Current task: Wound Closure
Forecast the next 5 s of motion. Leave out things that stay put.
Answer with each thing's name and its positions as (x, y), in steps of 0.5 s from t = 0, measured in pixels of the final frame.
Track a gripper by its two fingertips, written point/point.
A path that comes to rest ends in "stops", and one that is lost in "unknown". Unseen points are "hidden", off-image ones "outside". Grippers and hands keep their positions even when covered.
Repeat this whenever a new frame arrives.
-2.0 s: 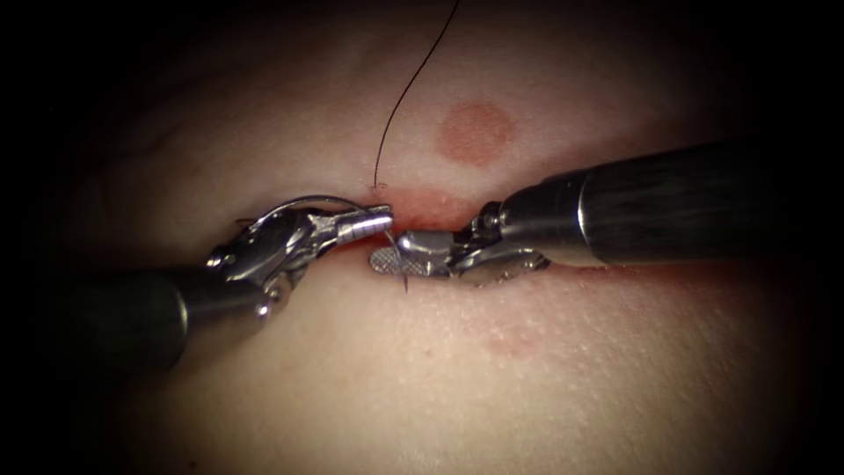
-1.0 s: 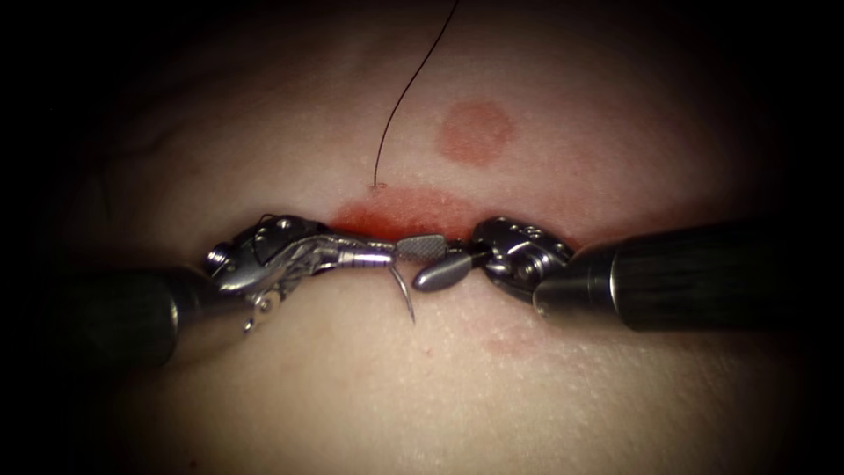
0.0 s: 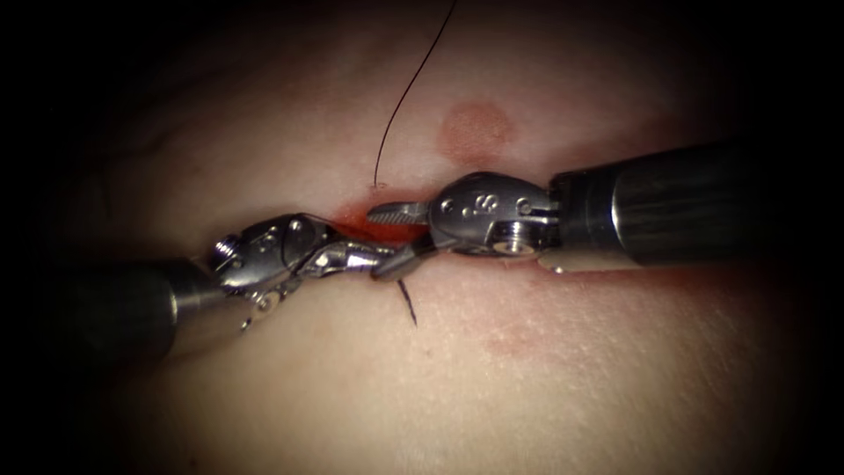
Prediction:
curved suture needle: (350, 253) (355, 257) (361, 261) (366, 264) (381, 256) (394, 248) stops
left gripper: (398, 255)/(397, 267) (401, 258)/(399, 270) (403, 262)/(402, 273) (404, 266)/(404, 277) (397, 262)/(399, 294) (391, 247)/(392, 291) (391, 239)/(392, 277) (394, 239)/(397, 270) stops
right gripper: (368, 214)/(373, 276) (354, 224)/(357, 269) (341, 234)/(341, 262) (329, 241)/(328, 255) (344, 219)/(342, 236) (362, 199)/(359, 216) (368, 193)/(365, 208) (371, 189)/(368, 203) stops

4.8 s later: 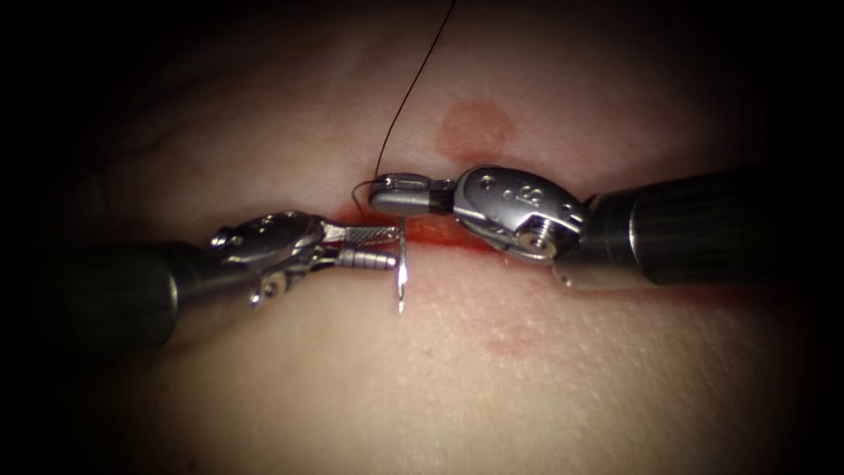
curved suture needle: (401, 240) (391, 247) (380, 255) (384, 247) (390, 243) (388, 244) (338, 256) (337, 262) (348, 268) (370, 284) (375, 301)
black suture thread: (388, 133) (387, 134) (387, 134) (393, 132) (397, 131) (396, 132) (373, 153) (374, 151) (372, 154) (363, 165) (355, 174)
left gripper: (400, 234)/(396, 263) (399, 250)/(397, 270) (398, 266)/(398, 277) (397, 269)/(397, 278) (400, 273)/(398, 281) (393, 277)/(392, 286) (390, 280)/(388, 290) (394, 288)/(391, 298) (400, 288)/(399, 306) (370, 314)/(371, 348) (334, 331)/(334, 369)
right gripper: (373, 183)/(371, 201) (362, 189)/(359, 205) (350, 194)/(347, 209) (378, 157)/(363, 200) (406, 137)/(389, 194) (423, 132)/(418, 191) (417, 154)/(415, 211) (400, 201)/(404, 254) (395, 224)/(399, 275) (405, 218)/(406, 268) (410, 227)/(412, 278)

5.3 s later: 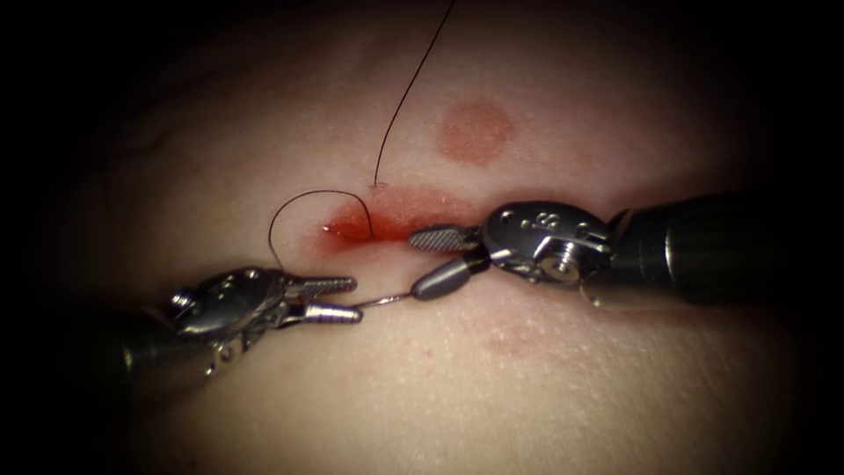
curved suture needle: (371, 302) (370, 312) (369, 322) (362, 324) (334, 326) (334, 317) (334, 313) (335, 310) (338, 296) (344, 274) (349, 240)
black suture thread: (355, 174) (361, 169) (367, 163) (371, 171) (373, 191) (372, 187) (373, 185) (374, 182) (374, 174) (372, 162) (368, 148)
left gripper: (356, 284)/(361, 317) (393, 302)/(398, 329) (431, 320)/(435, 341) (439, 334)/(441, 352) (407, 352)/(405, 368) (402, 351)/(397, 367) (399, 352)/(391, 367) (396, 352)/(386, 368) (396, 344)/(380, 369) (399, 329)/(373, 372) (400, 319)/(367, 374)
right gripper: (407, 240)/(411, 293) (431, 236)/(433, 290) (454, 232)/(454, 286) (460, 230)/(460, 283) (463, 224)/(462, 277) (393, 212)/(404, 267) (352, 216)/(367, 264) (311, 220)/(331, 261) (302, 212)/(319, 245) (316, 197)/(323, 220) (330, 169)/(328, 184)

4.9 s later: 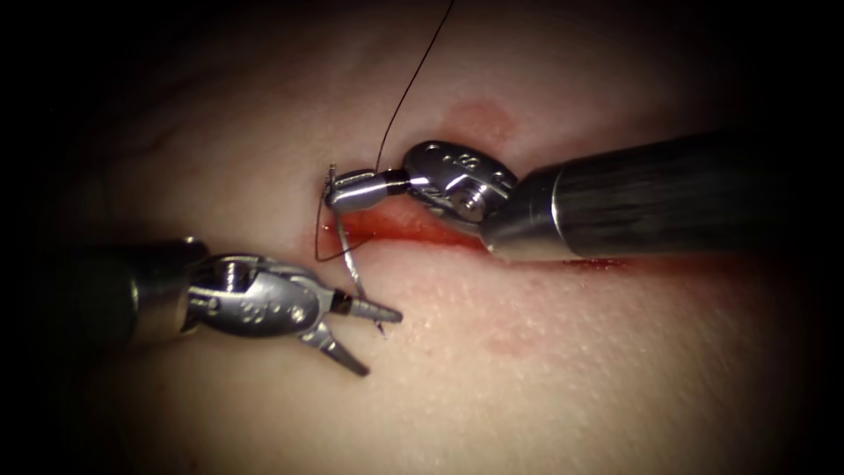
curved suture needle: (348, 256) (354, 177) (403, 146) (398, 127) (429, 114) (426, 177) (392, 182) (388, 198) (384, 200) (380, 201) (375, 206)
black suture thread: (371, 153) (360, 130) (382, 123) (384, 114) (384, 109) (378, 127) (371, 132) (368, 140) (370, 139) stops
left gripper: (401, 318)/(368, 373) (394, 322)/(361, 379) (381, 290)/(357, 349) (372, 259)/(357, 322) (361, 260)/(355, 302) (365, 206)/(368, 251) (373, 205)/(374, 255) (384, 202)/(382, 252) (385, 197)/(387, 244) (387, 193)/(391, 236) (386, 193)/(391, 234)
right gripper: (327, 185)/(326, 201) (342, 106)/(339, 118) (394, 82)/(390, 93) (400, 60)/(394, 72) (424, 55)/(416, 68) (407, 107)/(402, 123) (388, 117)/(384, 133) (381, 131)/(376, 146) (377, 131)/(372, 148) (372, 132)/(368, 149) (366, 134)/(362, 152)

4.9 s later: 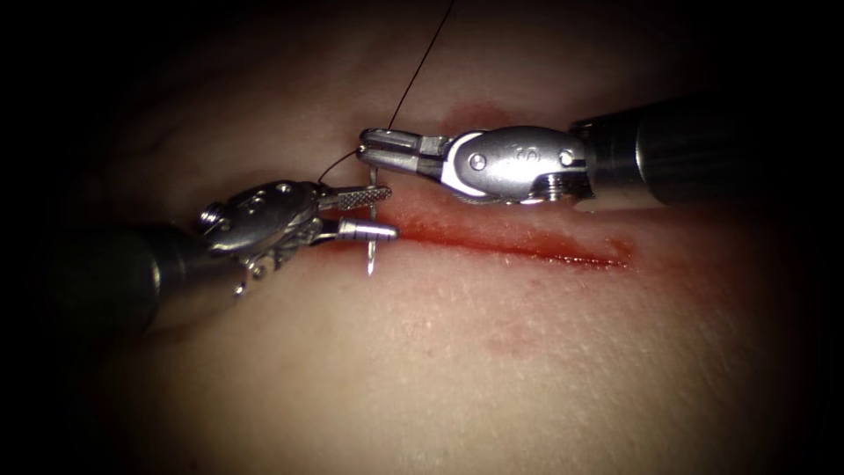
curved suture needle: (372, 207) (386, 202) (374, 208) (367, 202) (365, 202) (360, 206) (327, 177) (330, 186) (332, 194) stops
left gripper: (392, 193)/(396, 234) (365, 193)/(372, 234) (378, 189)/(385, 228) (385, 198)/(393, 241) (390, 214)/(392, 230) (384, 222)/(385, 231) (381, 222)/(382, 232) (391, 219)/(393, 231) stops
right gripper: (363, 135)/(359, 153) (380, 131)/(374, 149) (368, 133)/(364, 153) (360, 125)/(356, 146) (359, 129)/(355, 149) (355, 135)/(352, 154) (373, 88)/(348, 158) (342, 127)/(329, 185) (318, 154)/(314, 206) (320, 133)/(314, 201) (322, 128)/(316, 201)

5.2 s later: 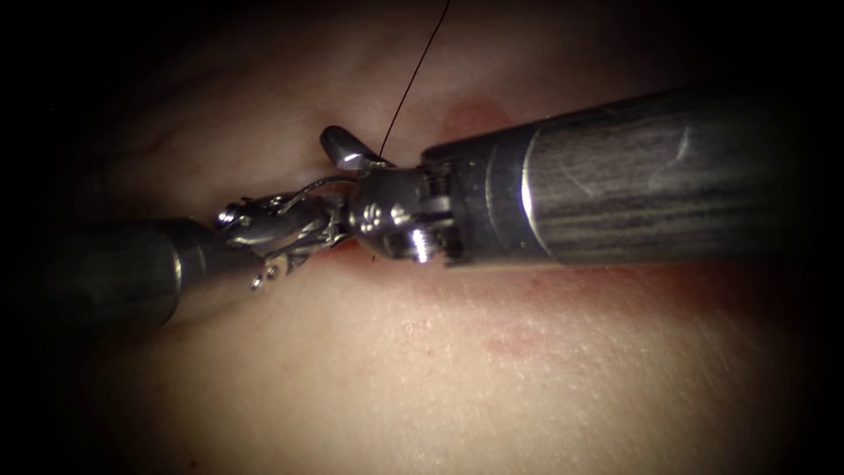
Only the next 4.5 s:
curved suture needle: (328, 194) (327, 198) (327, 200) (326, 200) (333, 199) (366, 190) (396, 181) stops
left gripper: (396, 216)/(397, 228) (394, 220)/(396, 232) (394, 222)/(396, 234) (394, 222)/(395, 234) (384, 209)/(394, 240) (378, 208)/(392, 257) (368, 218)/(379, 274) (347, 222)/(351, 284) (354, 233)/(355, 262) (357, 225)/(357, 239)
right gripper: (323, 131)/(318, 202) (315, 133)/(318, 195) (312, 133)/(316, 196) (310, 154)/(314, 196) (318, 164)/(321, 193) (341, 145)/(340, 171) (366, 124)/(361, 145) (385, 116)/(378, 136) (377, 118)/(372, 138) (377, 119)/(371, 140)

